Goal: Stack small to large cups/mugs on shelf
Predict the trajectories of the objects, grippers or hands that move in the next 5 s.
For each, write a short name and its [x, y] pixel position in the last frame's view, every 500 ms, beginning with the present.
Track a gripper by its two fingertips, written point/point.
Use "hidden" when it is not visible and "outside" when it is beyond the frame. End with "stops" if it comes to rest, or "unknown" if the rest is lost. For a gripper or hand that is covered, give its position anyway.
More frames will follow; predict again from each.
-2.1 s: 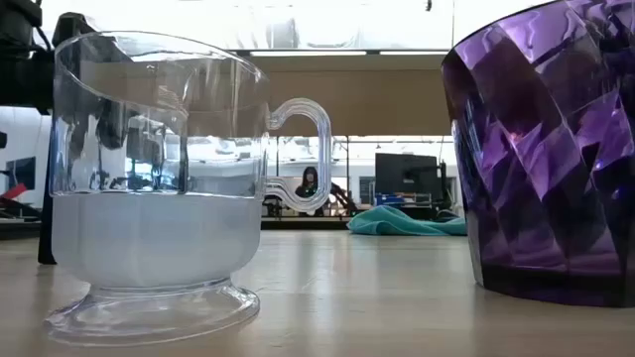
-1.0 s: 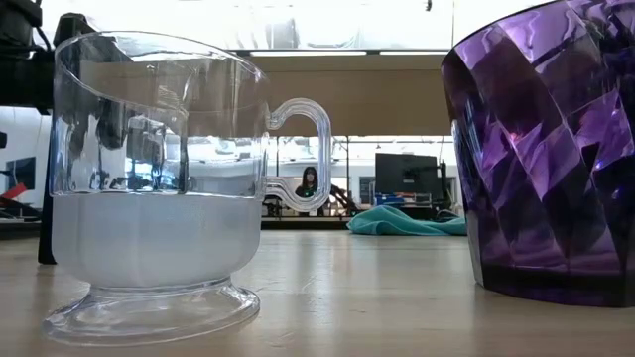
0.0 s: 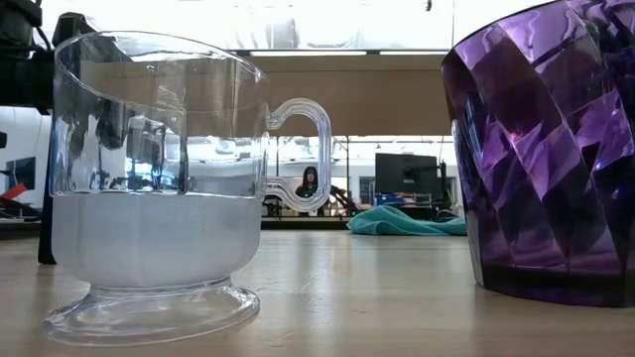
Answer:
left gripper: [134, 84]/[149, 87] [134, 84]/[149, 87] [134, 83]/[149, 86] [134, 81]/[149, 84] [134, 79]/[149, 82] [147, 55]/[160, 55] [160, 31]/[170, 27] [158, 10]/[169, 6] outside [164, 37]/[188, 26] [190, 71]/[222, 48]

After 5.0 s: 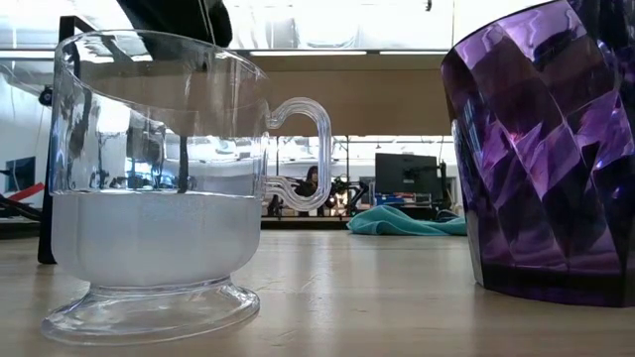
wooden shelf with black frame: [317, 109] [317, 109] [317, 109] [317, 109] [311, 104] [296, 94] stops
left gripper: [190, 71]/[222, 48] [206, 87]/[230, 64] [207, 97]/[231, 71] [193, 91]/[220, 70] [161, 72]/[198, 55] [127, 55]/[171, 42] [148, 53]/[186, 39] outside outside outside [112, 10]/[138, 4]

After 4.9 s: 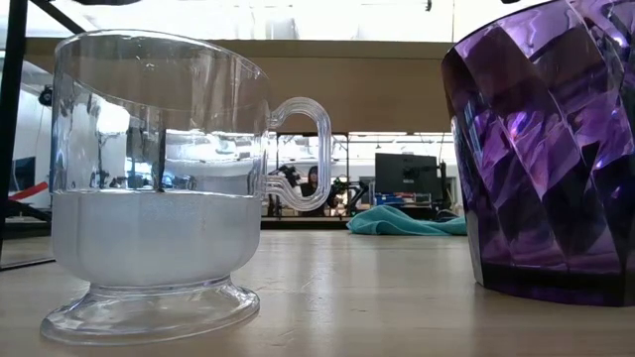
clear footed mug with cloudy liquid: [171, 186] [171, 186] [171, 186] [171, 186] [171, 186] [139, 188] [142, 73] [131, 12] [163, 12] [190, 14] [195, 17]
left gripper: [105, 4]/[129, 2] [142, 33]/[174, 12] [136, 25]/[174, 15] [103, 65]/[159, 45] [111, 89]/[159, 52] [89, 111]/[150, 68] outside outside outside outside [185, 0]/[205, 6]

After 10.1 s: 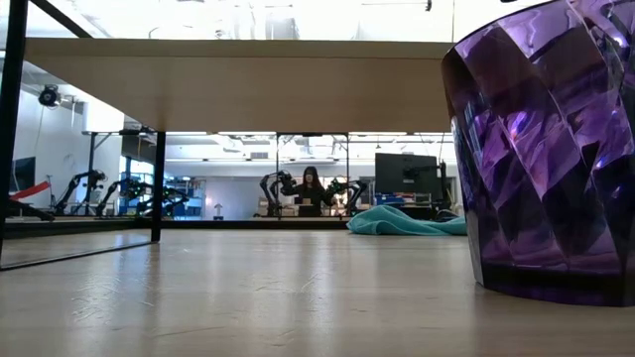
blue mug: hidden hidden hidden hidden hidden hidden hidden hidden [316, 6] [312, 12] [305, 13]

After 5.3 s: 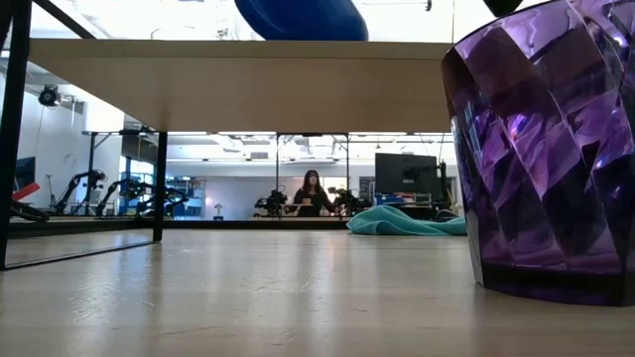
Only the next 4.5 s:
right gripper: [498, 17]/[508, 14] [478, 27]/[489, 24] [451, 38]/[467, 35] [414, 40]/[433, 43] [365, 21]/[372, 39] [353, 18]/[359, 36] [349, 18]/[355, 36] [352, 17]/[356, 36] [439, 18]/[450, 19] outside

